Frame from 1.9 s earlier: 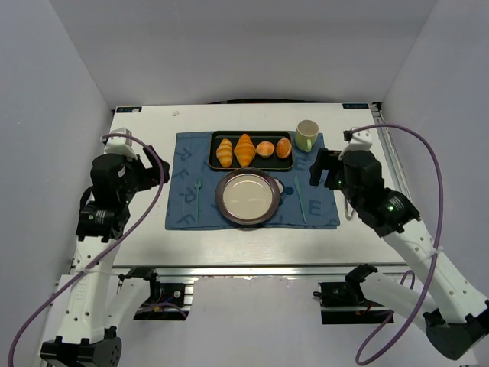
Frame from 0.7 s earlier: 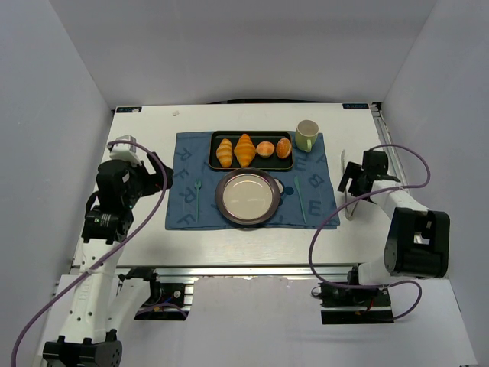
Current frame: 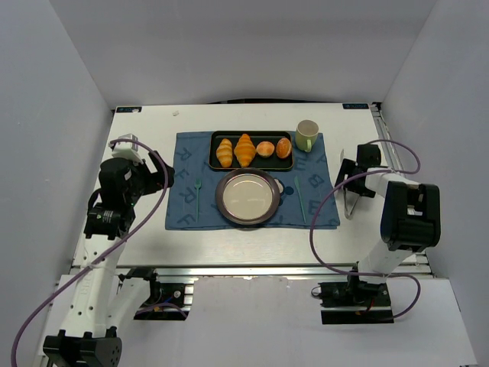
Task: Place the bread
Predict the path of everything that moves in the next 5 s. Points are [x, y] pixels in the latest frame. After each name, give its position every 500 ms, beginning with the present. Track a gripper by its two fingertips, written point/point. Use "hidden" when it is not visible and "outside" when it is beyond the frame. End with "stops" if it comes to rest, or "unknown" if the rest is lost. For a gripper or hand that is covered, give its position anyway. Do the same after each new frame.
metal tongs: [352, 185] [355, 177] [319, 167] [293, 153] [293, 155] [293, 159] [291, 159] [290, 158] [290, 151] [273, 177] [252, 210]
oval bread roll: [283, 148] [283, 148] [283, 148] [283, 148] [283, 148] [283, 148] [282, 148] [282, 147] [278, 136] [257, 161] [236, 199]
robot's left gripper: [148, 174]/[173, 169] [149, 175]/[173, 170] [147, 174]/[172, 169] [147, 174]/[171, 168] [148, 175]/[172, 169] [147, 176]/[172, 170] [147, 176]/[172, 170] [147, 176]/[172, 171] [146, 178]/[171, 172] [142, 181]/[168, 175] [140, 182]/[166, 176]
robot's right gripper: [341, 187]/[362, 194] [349, 181]/[363, 185] [311, 170]/[323, 170] [288, 158]/[300, 158] [289, 160]/[300, 160] [287, 163]/[299, 162] [285, 164]/[297, 163] [288, 165]/[295, 164] [293, 149]/[299, 149] [263, 194]/[269, 192] [251, 217]/[257, 214]

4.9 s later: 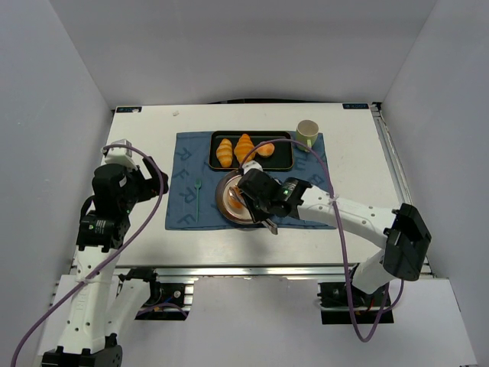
metal tongs: [252, 210] [250, 209] [252, 201] [268, 168] [277, 147] [275, 154] [275, 165] [278, 171] [277, 166] [277, 164] [286, 153]
round bun: [265, 149] [265, 149] [265, 149] [265, 149] [265, 149] [265, 149] [266, 149] [267, 150] [267, 150] [267, 148] [273, 134]
robot's right gripper: [253, 215]/[258, 212] [247, 220]/[261, 213] [247, 206]/[262, 200] [277, 154]/[292, 152] [275, 152]/[289, 150] [271, 158]/[285, 157] [273, 174]/[286, 172] [275, 175]/[289, 173] [274, 172]/[288, 170] [276, 170]/[285, 168] [284, 157]/[293, 155]

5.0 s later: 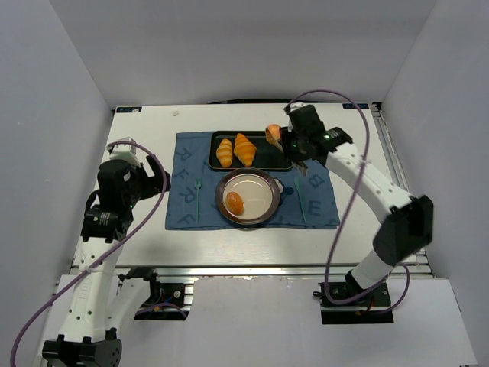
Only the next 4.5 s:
metal tongs: [287, 151] [276, 199] [271, 209] [280, 199] [313, 185] [341, 177] [354, 172] [354, 176] [352, 180] [352, 180]
round bun: [274, 133] [258, 183] [253, 195] stops
robot's right gripper: [284, 157]/[293, 155] [275, 213]/[283, 209] [267, 216]/[281, 210] [272, 206]/[288, 200] [287, 193]/[304, 189] [342, 182]/[358, 185] [350, 174]/[365, 177] [345, 181]/[366, 184] [355, 160]/[379, 166] [335, 166]/[357, 169]

